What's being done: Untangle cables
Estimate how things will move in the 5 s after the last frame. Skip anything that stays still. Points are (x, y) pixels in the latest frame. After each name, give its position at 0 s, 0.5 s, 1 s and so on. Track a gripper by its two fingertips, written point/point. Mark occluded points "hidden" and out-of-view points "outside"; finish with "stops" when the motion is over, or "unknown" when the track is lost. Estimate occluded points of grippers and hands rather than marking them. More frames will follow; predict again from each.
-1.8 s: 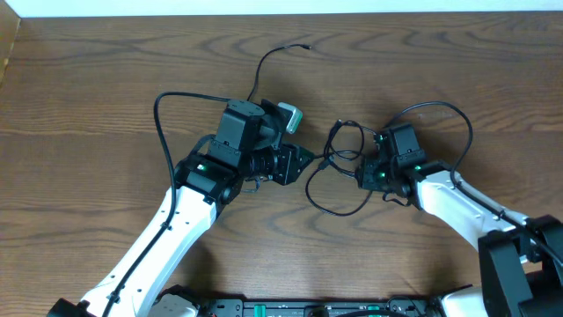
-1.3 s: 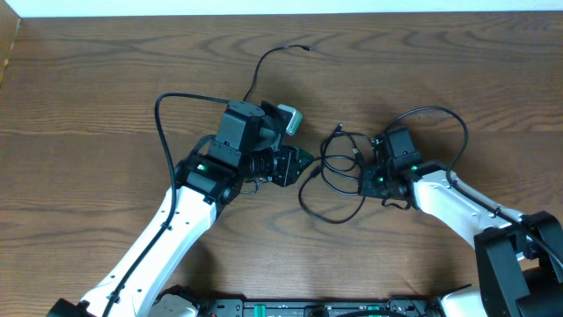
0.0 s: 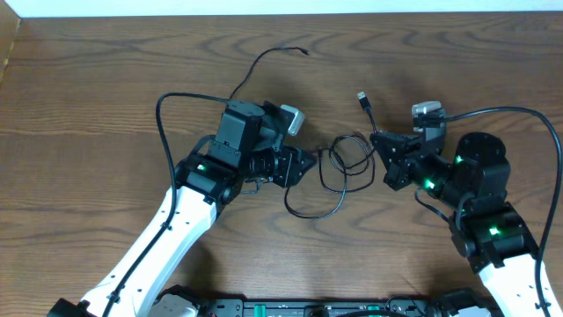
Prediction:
long black cable: (288, 153) (287, 153) (287, 153) (288, 153) (290, 154) (293, 155) (297, 158) (300, 161) (302, 160) (301, 156) (301, 152)
short black cable: (350, 157) (349, 156) (348, 156) (350, 154) (352, 156) (354, 164) (355, 172) (358, 174) (357, 171) (354, 165) (350, 158)
robot's left gripper: (299, 152)/(315, 160) (304, 156)/(321, 165) (316, 155)/(332, 162) (329, 157)/(343, 164) (332, 142)/(347, 149) (346, 153)/(362, 161) (330, 163)/(347, 169) (320, 161)/(338, 166) (332, 173)/(346, 174) (341, 172)/(342, 172) (326, 139)/(327, 140)
robot's right gripper: (372, 137)/(372, 137) (369, 131)/(369, 131) (368, 132)/(368, 132) (367, 133)/(367, 133) (367, 134)/(367, 134) (366, 135)/(366, 135) (368, 136)/(368, 136) (371, 135)/(371, 135) (372, 135)/(372, 135) (375, 139)/(375, 139) (396, 158)/(400, 159)

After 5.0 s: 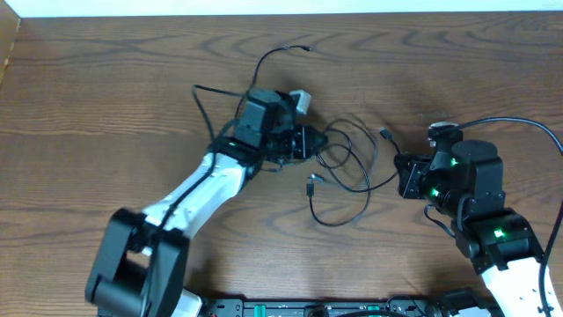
short black cable: (350, 158) (341, 161) (344, 166) (347, 170) (348, 170) (353, 165) (371, 166) (381, 167) (378, 166) (373, 164) (372, 163)
robot's left gripper: (326, 139)/(327, 140) (327, 136)/(328, 136) (336, 143)/(337, 143) (341, 150)/(342, 150) (346, 154)/(347, 154) (345, 152)/(346, 152) (345, 154)/(346, 154) (343, 156)/(348, 157) (346, 171)/(356, 175) (343, 170)/(359, 176) (354, 177)/(359, 179)
robot's right gripper: (396, 158)/(400, 159) (360, 161)/(390, 159) (354, 153)/(378, 148) (348, 143)/(370, 139) (338, 141)/(345, 139) (351, 149)/(351, 149) (394, 158)/(394, 158) (397, 156)/(397, 156) (394, 148)/(394, 148) (386, 148)/(386, 148) (385, 148)/(385, 148)

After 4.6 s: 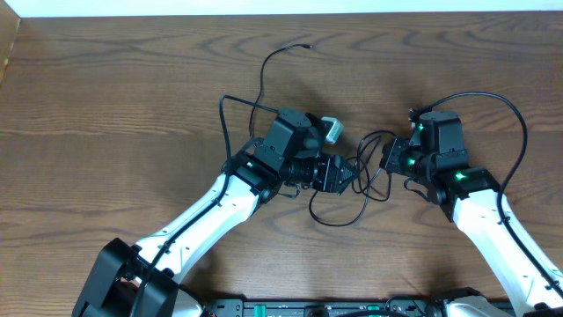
long black cable: (304, 159) (304, 159) (305, 159) (306, 159) (306, 159) (304, 159) (303, 158) (303, 158) (299, 158) (281, 151) (276, 152)
short black cable: (372, 164) (372, 163) (377, 162) (382, 161) (382, 161) (380, 163) (376, 158) (378, 159) (374, 159) (352, 156) (335, 164)
robot's left gripper: (342, 169)/(358, 175) (355, 176)/(359, 178) (346, 175)/(351, 177) (317, 155)/(322, 155) (350, 175)/(361, 180) (348, 165)/(363, 171) (341, 159)/(344, 160) (353, 157)/(359, 159) (345, 162)/(346, 162) (275, 145)/(276, 145) (211, 133)/(213, 132)
robot's right gripper: (386, 148)/(386, 148) (385, 148)/(385, 148) (391, 149)/(391, 149) (403, 150)/(403, 150) (402, 150)/(402, 150) (398, 150)/(398, 150) (397, 151)/(397, 151) (397, 152)/(397, 152) (398, 152)/(398, 152) (397, 156)/(397, 156) (412, 161)/(412, 161)

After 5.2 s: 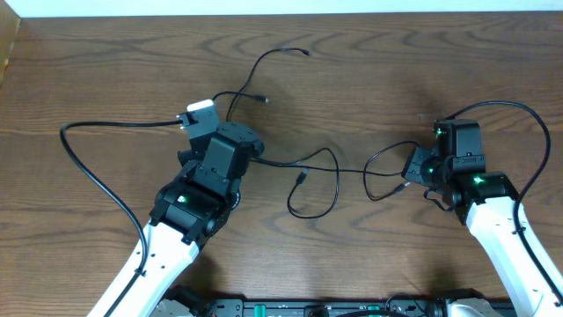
short black cable: (333, 170) (330, 177) (310, 178) (301, 177) (304, 172) (308, 169) stops
robot's left gripper: (209, 134)/(211, 134) (215, 143)/(220, 141) (228, 148)/(231, 147) (236, 144)/(239, 143) (273, 126)/(276, 125) (291, 119)/(294, 118) (292, 118)/(295, 117) (293, 117)/(296, 117) (281, 127)/(284, 127) (278, 123)/(281, 123) (288, 113)/(290, 113)
robot's right gripper: (415, 161)/(415, 161) (414, 159)/(414, 159) (414, 157)/(430, 162) (381, 155)/(420, 155) (328, 193)/(351, 165) (306, 201)/(317, 177) (288, 208)/(296, 183) (286, 187)/(286, 187) (292, 178)/(292, 178) (292, 185)/(305, 168) (280, 190)/(299, 160)

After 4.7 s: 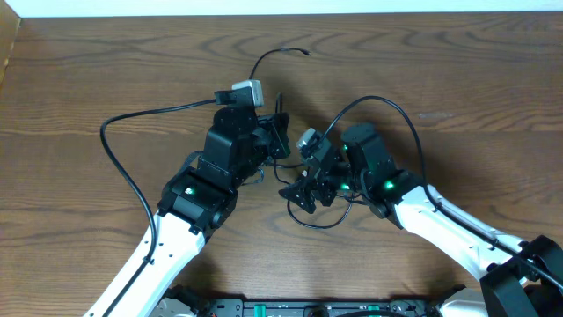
long black cable: (285, 159) (285, 159) (285, 159) (285, 159) (288, 159) (287, 159) (297, 156) (309, 153) (318, 151) (319, 159) (320, 159)
short black cable: (311, 172) (312, 170) (312, 170) (317, 156) (332, 143) (363, 141) (403, 129) (446, 113) (482, 105) (486, 128) (450, 156)
robot's left gripper: (283, 115)/(286, 115) (291, 114)/(293, 114) (291, 115)/(294, 114) (276, 129)/(279, 129) (270, 142)/(277, 142) (262, 155)/(281, 154) (262, 156)/(281, 155) (260, 164)/(279, 163) stops
robot's right gripper: (282, 192)/(302, 162) (279, 190)/(297, 161) (281, 183)/(281, 183) (309, 165)/(309, 165) (325, 139)/(325, 139) (340, 108)/(340, 108) (455, 39)/(455, 39) (487, 48)/(487, 48) outside (515, 55)/(515, 55) (458, 110)/(458, 110)

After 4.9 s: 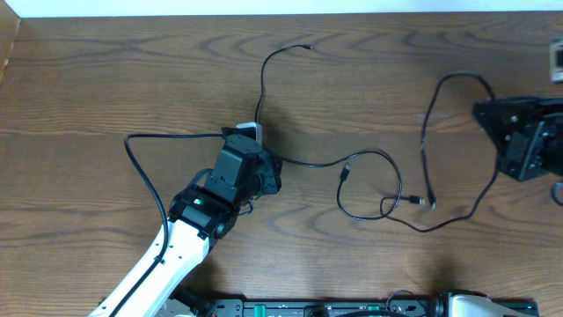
long black cable: (320, 159) (320, 159) (321, 158) (322, 156) (323, 154) (324, 153) (324, 153) (323, 153) (316, 151) (310, 141) (335, 117)
short black cable: (457, 163) (422, 130) (397, 115) (387, 126) (378, 137) (376, 139) (376, 139) (376, 139) (372, 139) (368, 134) (373, 123)
robot's left gripper: (261, 164)/(280, 162) (261, 165)/(279, 163) (262, 166)/(280, 164) (260, 170)/(279, 168) (260, 170)/(278, 168) (260, 170)/(278, 168) (259, 172)/(278, 170) (259, 172)/(278, 170) (258, 171)/(277, 169) (258, 171)/(277, 169) (282, 155)/(310, 161)
robot's right gripper: (468, 109)/(468, 109) (433, 61)/(433, 61) (352, 24)/(353, 24) (338, 71)/(379, 63) (379, 98)/(427, 101) (352, 136)/(390, 128) (364, 138)/(395, 120) (367, 146)/(388, 131) (364, 146)/(364, 146) (352, 121)/(352, 121) (376, 98)/(376, 98)

